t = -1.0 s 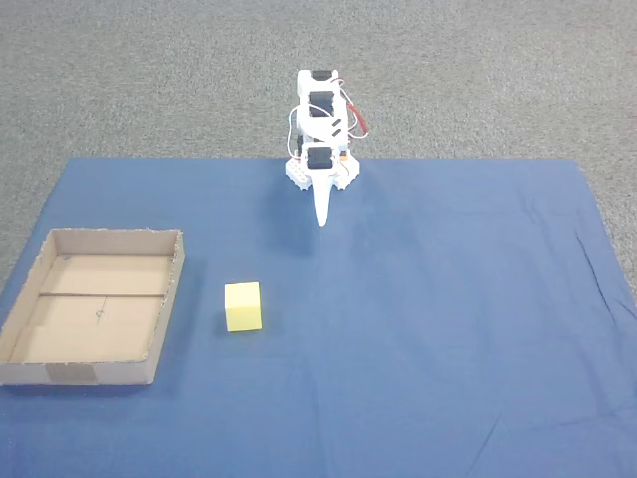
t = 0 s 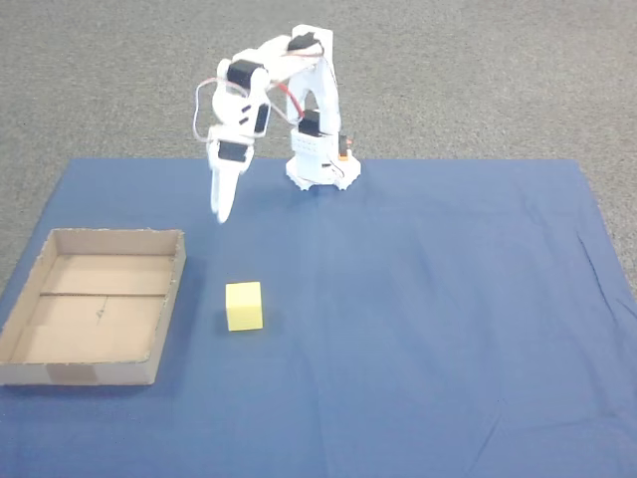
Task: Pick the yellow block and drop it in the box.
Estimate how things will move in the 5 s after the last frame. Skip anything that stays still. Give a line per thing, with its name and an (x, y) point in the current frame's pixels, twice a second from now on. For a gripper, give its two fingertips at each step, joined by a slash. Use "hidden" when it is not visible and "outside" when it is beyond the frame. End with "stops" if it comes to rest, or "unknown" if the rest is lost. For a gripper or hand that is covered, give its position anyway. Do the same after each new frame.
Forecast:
yellow block: (243, 306) (242, 306) (241, 306) (191, 214) (118, 253) (101, 275) (98, 283) stops
white robot gripper: (221, 222)/(215, 211) (232, 264)/(229, 252) (243, 305)/(242, 293) (194, 213)/(199, 211) (115, 252)/(128, 247) (190, 249)/(199, 244) (305, 226)/(306, 222) (323, 224)/(323, 220) stops

